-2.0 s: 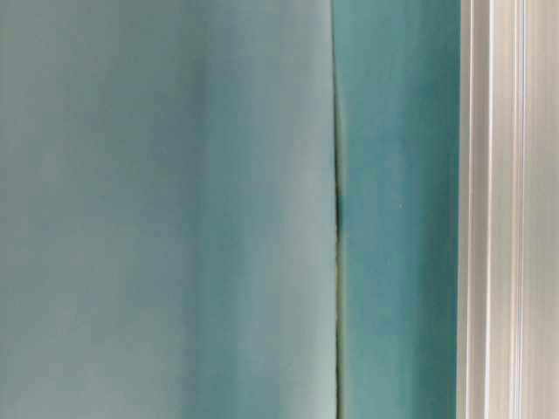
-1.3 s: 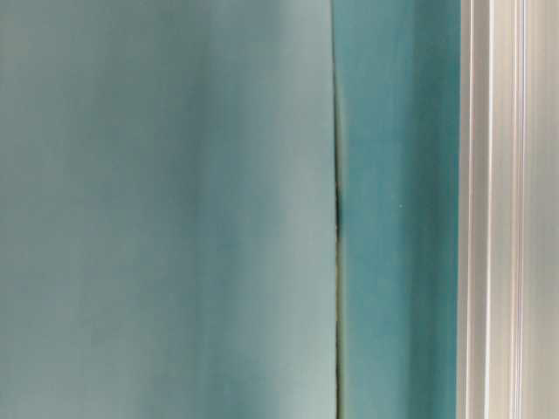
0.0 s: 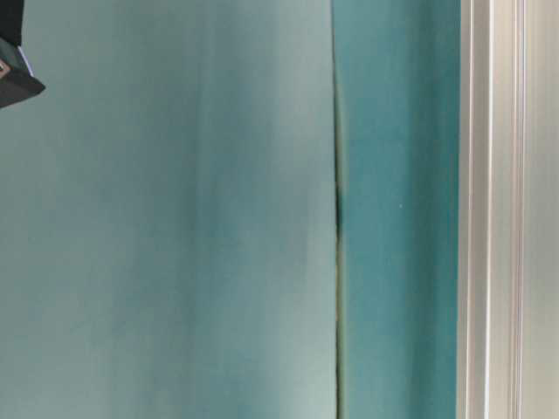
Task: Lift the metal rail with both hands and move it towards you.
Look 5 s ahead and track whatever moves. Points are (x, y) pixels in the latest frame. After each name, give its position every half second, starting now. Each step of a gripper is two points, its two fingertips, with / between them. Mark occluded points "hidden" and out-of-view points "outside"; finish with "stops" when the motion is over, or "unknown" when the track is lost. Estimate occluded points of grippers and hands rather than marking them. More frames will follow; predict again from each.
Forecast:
silver metal rail: (514, 209) (514, 209) (514, 209) (514, 209) (514, 209) (514, 209) (514, 209) (504, 209) (473, 209) (442, 209) (343, 209)

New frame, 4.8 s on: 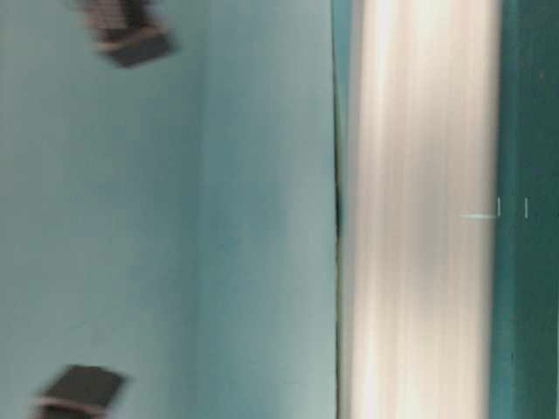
silver metal rail: (421, 209) (173, 209) hidden hidden hidden hidden (207, 208) (306, 208) (404, 208) (473, 208) (486, 209)

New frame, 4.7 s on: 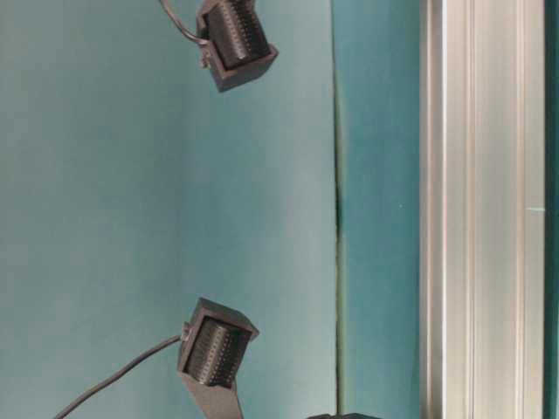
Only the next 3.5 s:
silver metal rail: (482, 209) (490, 209) (496, 209) stops
right gripper: outside outside outside outside outside outside (445, 0)/(445, 0) (303, 15)/(298, 6)

